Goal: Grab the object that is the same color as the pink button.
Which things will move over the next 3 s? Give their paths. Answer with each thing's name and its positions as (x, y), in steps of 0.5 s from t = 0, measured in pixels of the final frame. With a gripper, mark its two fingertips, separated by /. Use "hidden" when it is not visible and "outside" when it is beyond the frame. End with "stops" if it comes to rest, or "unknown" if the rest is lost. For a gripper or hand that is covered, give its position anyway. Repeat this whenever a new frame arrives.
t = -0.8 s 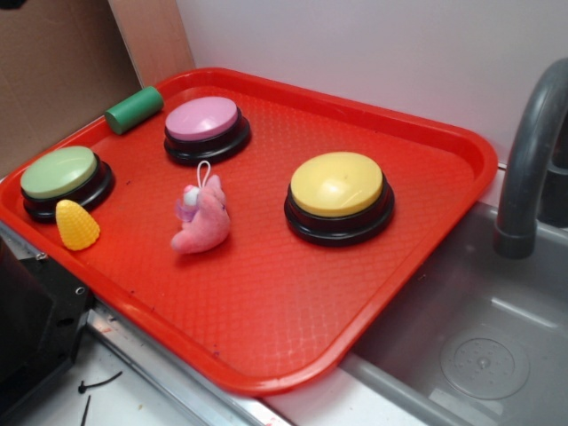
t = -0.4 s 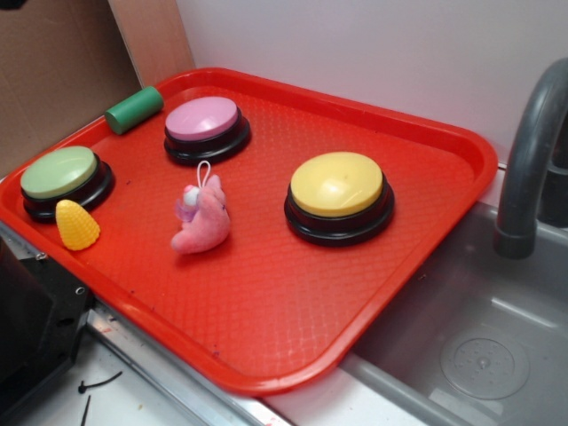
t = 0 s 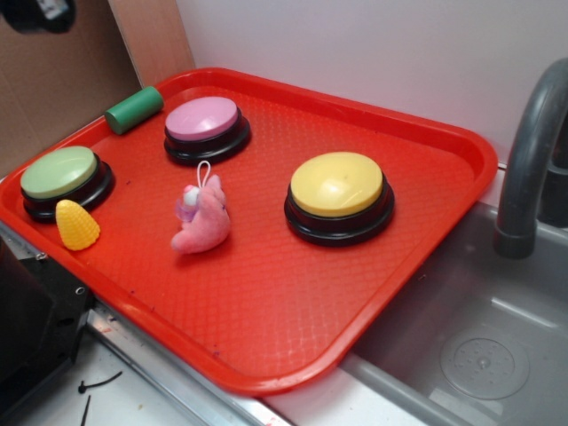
pink plush toy: (202, 217) (202, 217) (202, 217) (201, 219) (204, 221) (169, 123) (119, 12)
robot's right gripper: outside/(62, 26) (73, 100)/(153, 75) (149, 165)/(220, 132) (189, 223)/(255, 194) (201, 231)/(252, 215) (180, 139)/(220, 141) (140, 26)/(177, 27)

